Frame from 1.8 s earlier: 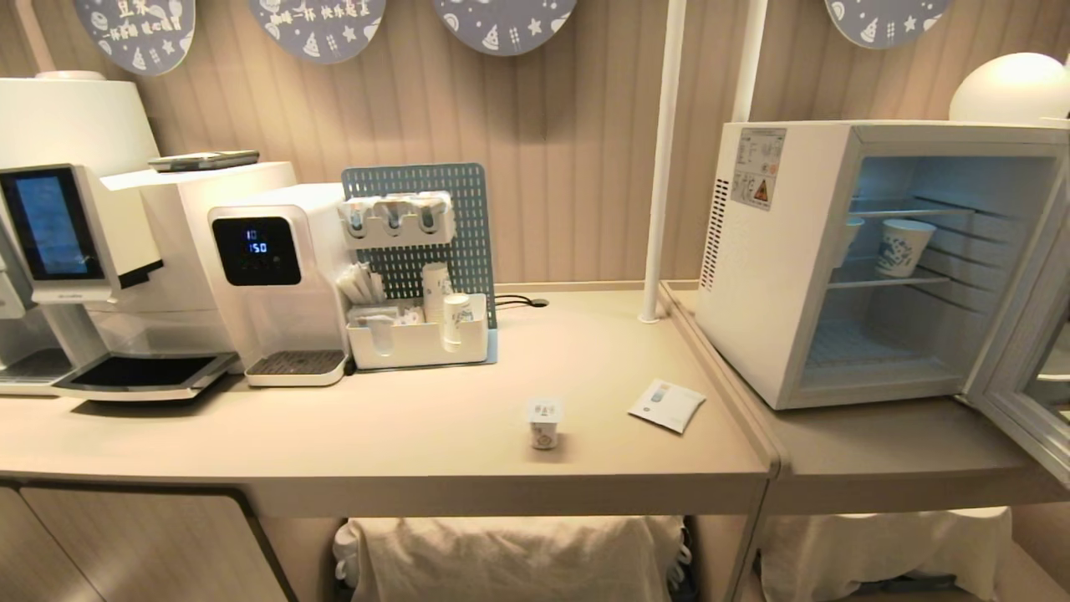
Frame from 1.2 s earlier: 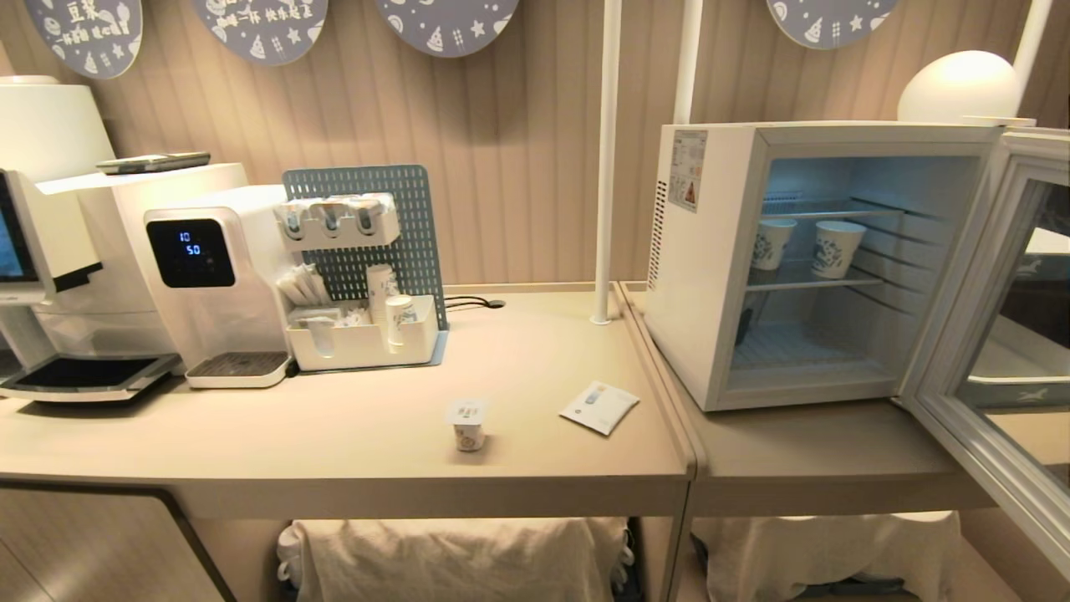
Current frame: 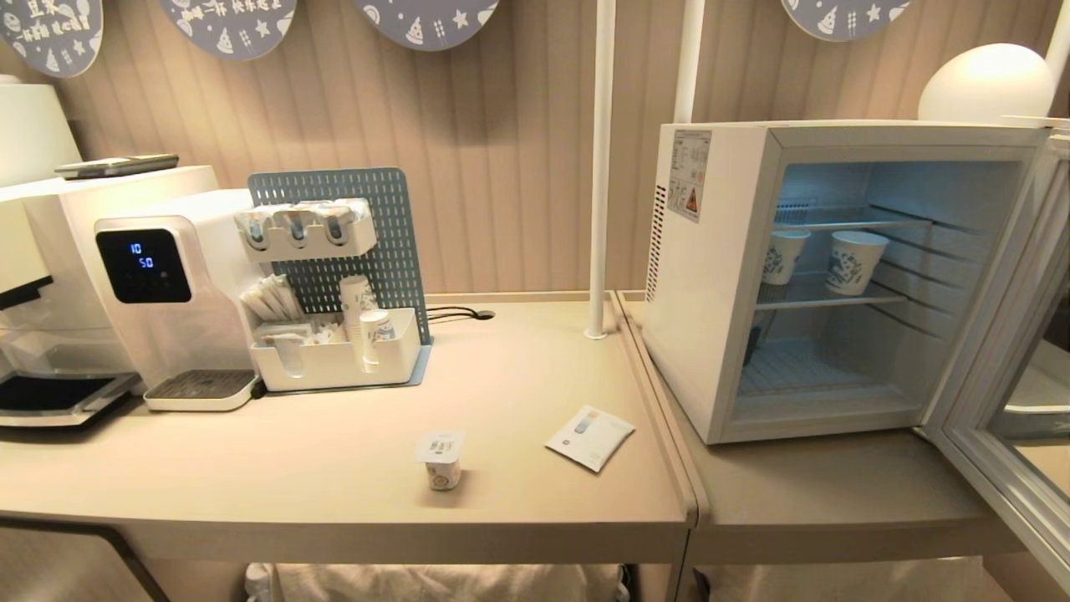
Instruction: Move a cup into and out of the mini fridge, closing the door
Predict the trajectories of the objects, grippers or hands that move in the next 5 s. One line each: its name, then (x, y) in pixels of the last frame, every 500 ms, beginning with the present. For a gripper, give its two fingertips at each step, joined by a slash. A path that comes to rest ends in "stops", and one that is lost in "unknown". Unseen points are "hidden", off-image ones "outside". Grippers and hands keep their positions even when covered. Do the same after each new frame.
small white yogurt cup: hidden hidden hidden hidden hidden hidden hidden (921, 379) (839, 349) (806, 351) (794, 356)
robot's right gripper: outside outside outside outside outside outside outside (864, 382)/(892, 384) (812, 341)/(836, 344) (791, 342)/(813, 344) (782, 354)/(802, 356)

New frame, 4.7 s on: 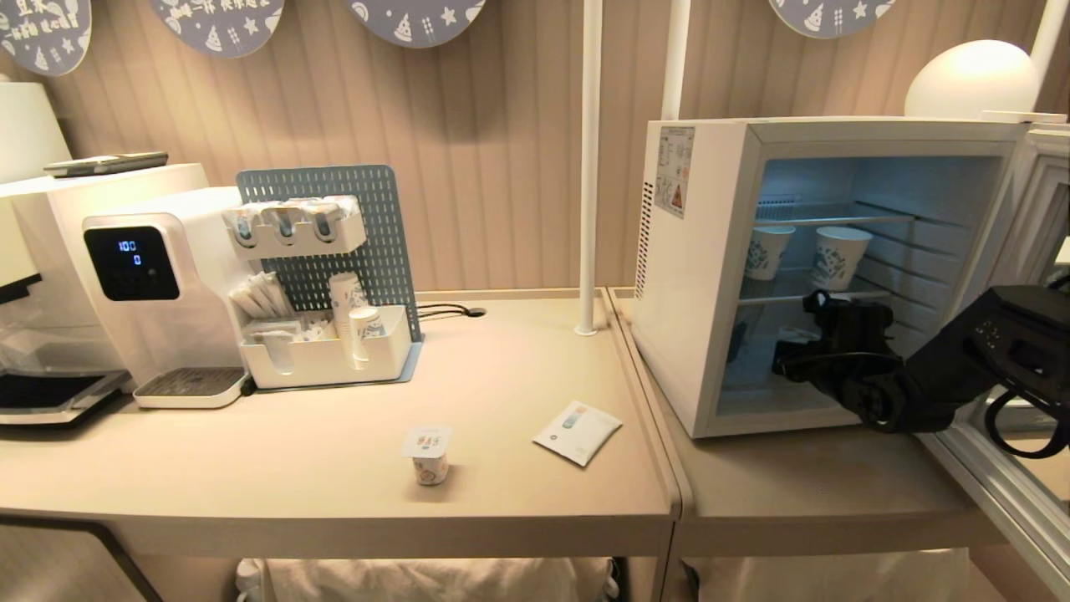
robot's right gripper: (785, 347)/(806, 349) (781, 359)/(801, 361) (773, 364)/(810, 368) (771, 367)/(828, 372) (773, 372)/(841, 378) (779, 373)/(853, 378) (826, 346)/(920, 351) outside outside stops

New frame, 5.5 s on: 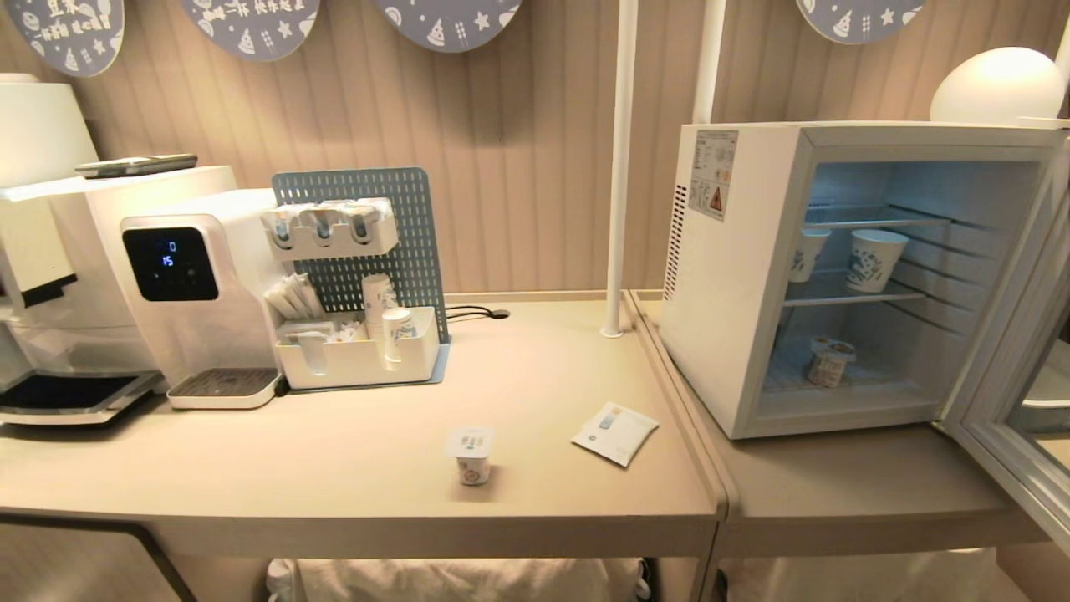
small white yogurt cup: (829, 363) (888, 361) (943, 360) (973, 357) (983, 356) (983, 356) (983, 356) (983, 356) (983, 356) (983, 356) hidden
small white yogurt cup: (471, 456) (539, 455) (607, 453) (650, 452) (664, 451) stops
robot's right gripper: outside outside outside outside outside (1029, 457)/outside (813, 435)/(871, 426) (714, 460)/(767, 437) (686, 476)/(740, 453) (672, 464)/(726, 442) (651, 449)/(706, 428)

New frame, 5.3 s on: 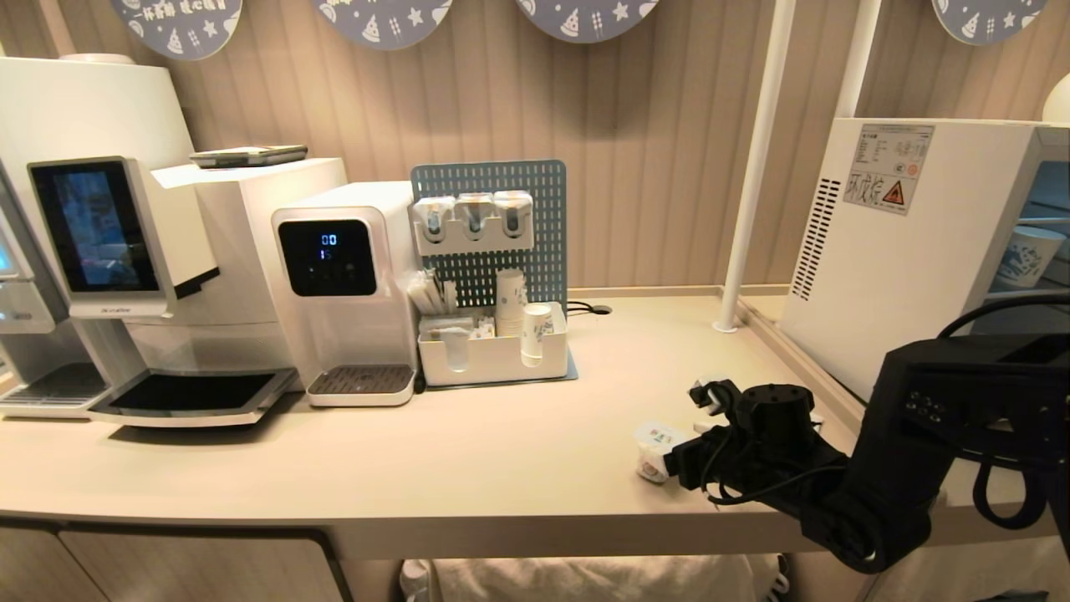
small white yogurt cup: (659, 453) (657, 453) (654, 453) (665, 445) (692, 426) hidden hidden hidden hidden hidden hidden
robot's right gripper: (643, 448)/(697, 425) (634, 449)/(689, 425) (629, 455)/(677, 433) (643, 450)/(667, 440) (683, 419)/(711, 411) (881, 375)/(930, 374) outside stops

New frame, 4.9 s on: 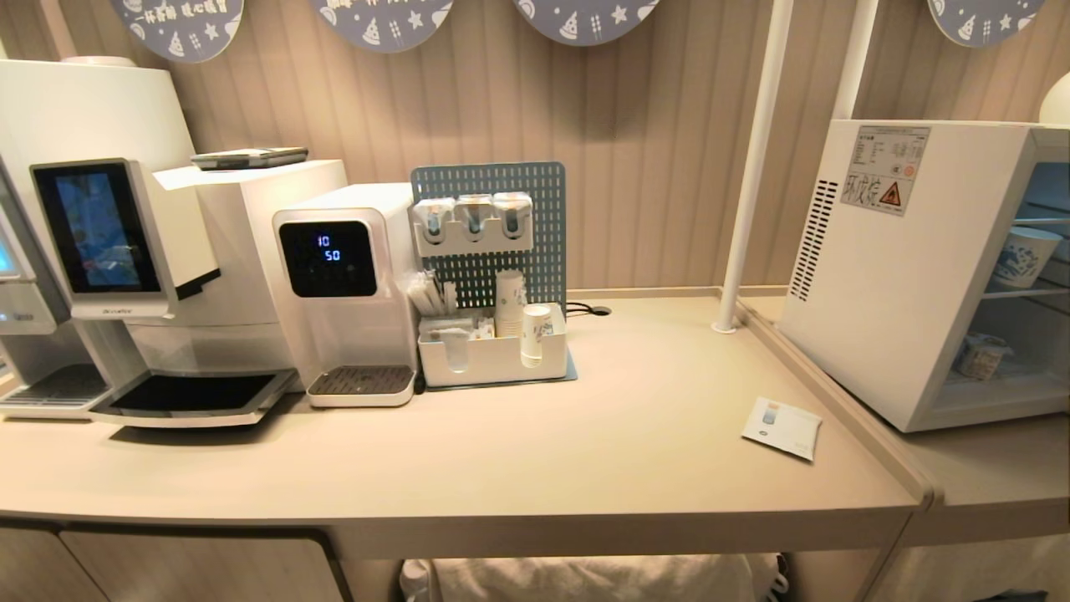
small white yogurt cup: (983, 356) (981, 356) (949, 355) (897, 356) (837, 356) (817, 356) stops
small white yogurt cup: hidden hidden hidden hidden hidden hidden hidden hidden hidden (1050, 423) (916, 391)
robot's right gripper: outside outside outside outside outside outside outside outside outside outside (876, 377)/(912, 381)

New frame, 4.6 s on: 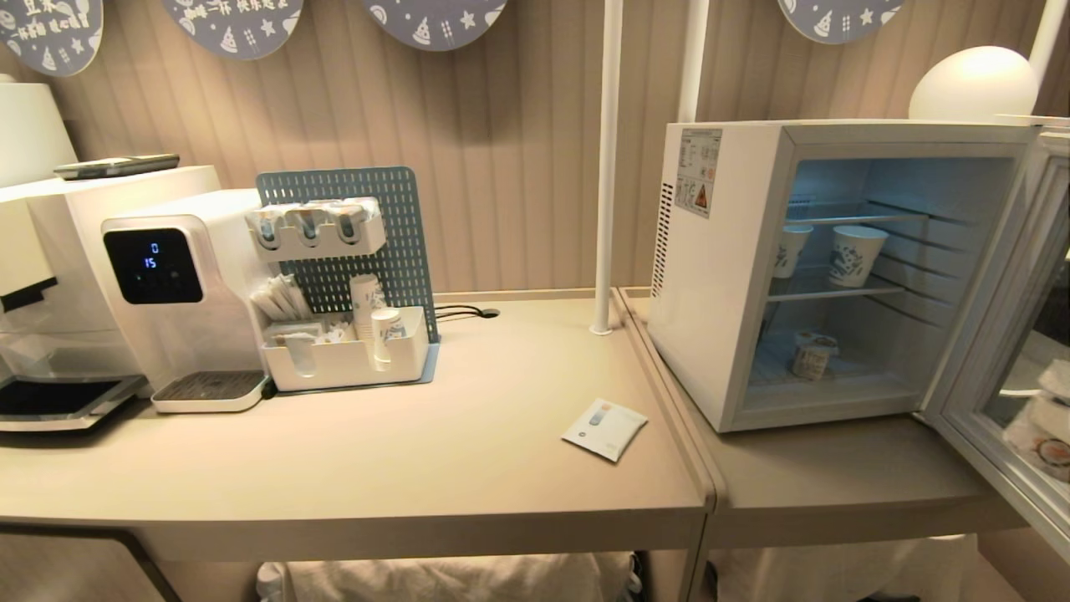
small white yogurt cup: (1050, 423) (882, 382) (834, 372) (800, 368) (777, 375) (778, 383) (779, 402) (780, 438) (781, 450) stops
robot's right gripper: (1031, 408)/outside (856, 372)/(889, 376) (806, 353)/(833, 356) (777, 365)/(803, 368) (758, 369)/(783, 371) (743, 376)/(788, 378) (739, 375)/(793, 377) (740, 377)/(797, 380) (750, 388)/(812, 391) (787, 431)/(858, 426) (781, 464)/(850, 458)

